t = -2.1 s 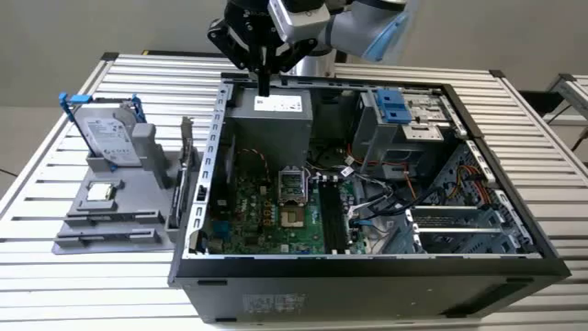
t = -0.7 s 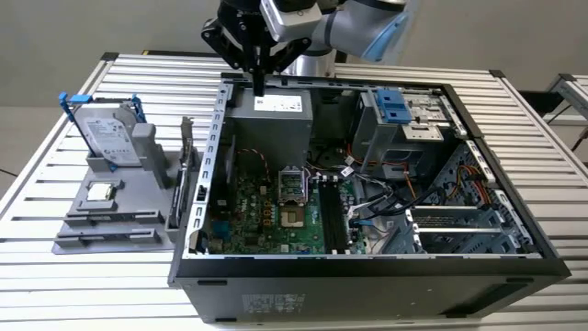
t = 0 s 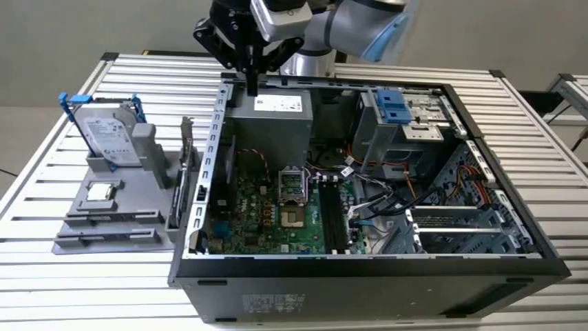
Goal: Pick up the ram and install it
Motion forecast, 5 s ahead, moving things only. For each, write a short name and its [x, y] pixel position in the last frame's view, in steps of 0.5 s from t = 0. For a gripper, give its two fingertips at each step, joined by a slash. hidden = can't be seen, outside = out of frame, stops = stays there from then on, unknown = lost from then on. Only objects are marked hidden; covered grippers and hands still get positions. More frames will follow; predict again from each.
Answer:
gripper: [255, 92]/[255, 92] [250, 92]/[250, 92] [245, 92]/[245, 92] [240, 91]/[240, 91] [235, 91]/[235, 91] [230, 91]/[230, 91] [226, 91]/[226, 91] [221, 91]/[221, 91] [217, 91]/[217, 91] [211, 90]/[211, 90] [207, 90]/[207, 90]

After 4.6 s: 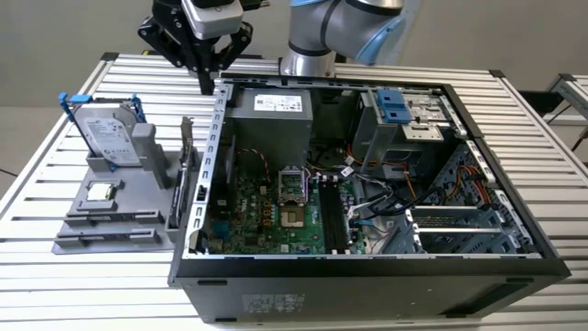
gripper: [210, 90]/[210, 90] [206, 90]/[206, 90] [201, 90]/[201, 90] [195, 90]/[195, 90] [189, 90]/[189, 90] [181, 89]/[181, 89] [174, 89]/[174, 89] [167, 89]/[167, 89] [160, 89]/[160, 89] [153, 88]/[153, 88] [146, 88]/[146, 88]

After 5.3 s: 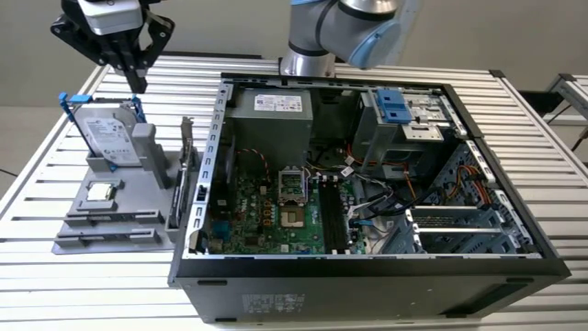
gripper: [142, 88]/[142, 88] [135, 88]/[135, 88] [128, 88]/[128, 88] [123, 88]/[123, 88] [119, 87]/[119, 87] [113, 87]/[113, 87] [108, 87]/[108, 87] [104, 87]/[104, 87] [99, 87]/[99, 87] [94, 87]/[94, 87] [89, 86]/[89, 86]

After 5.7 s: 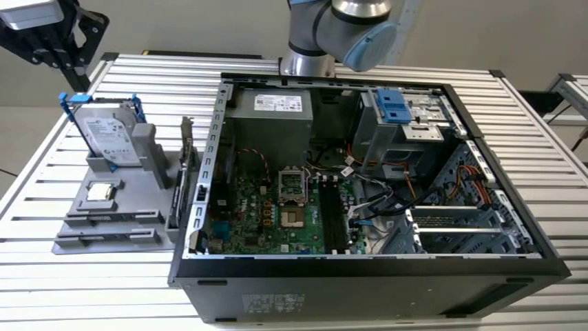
gripper: [83, 86]/[83, 86] [83, 86]/[83, 86] [82, 88]/[82, 88] [80, 91]/[80, 91] [78, 94]/[78, 94] [76, 97]/[76, 97] [73, 100]/[73, 100] [71, 103]/[71, 103] [68, 107]/[68, 107] [66, 110]/[66, 110] [63, 113]/[63, 113]

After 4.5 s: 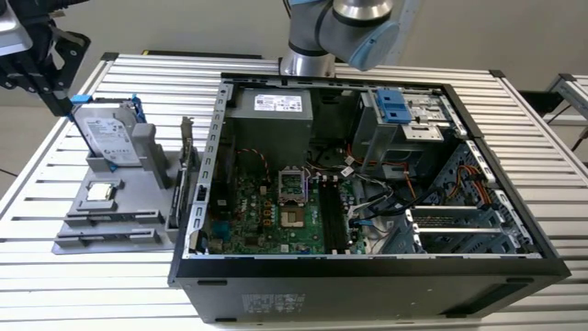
gripper: [66, 110]/[66, 110] [63, 113]/[63, 113] [60, 117]/[60, 117] [58, 120]/[58, 120] [55, 124]/[55, 124] [52, 128]/[52, 128] [49, 132]/[49, 132] [47, 135]/[47, 135] [45, 137]/[45, 137] stops

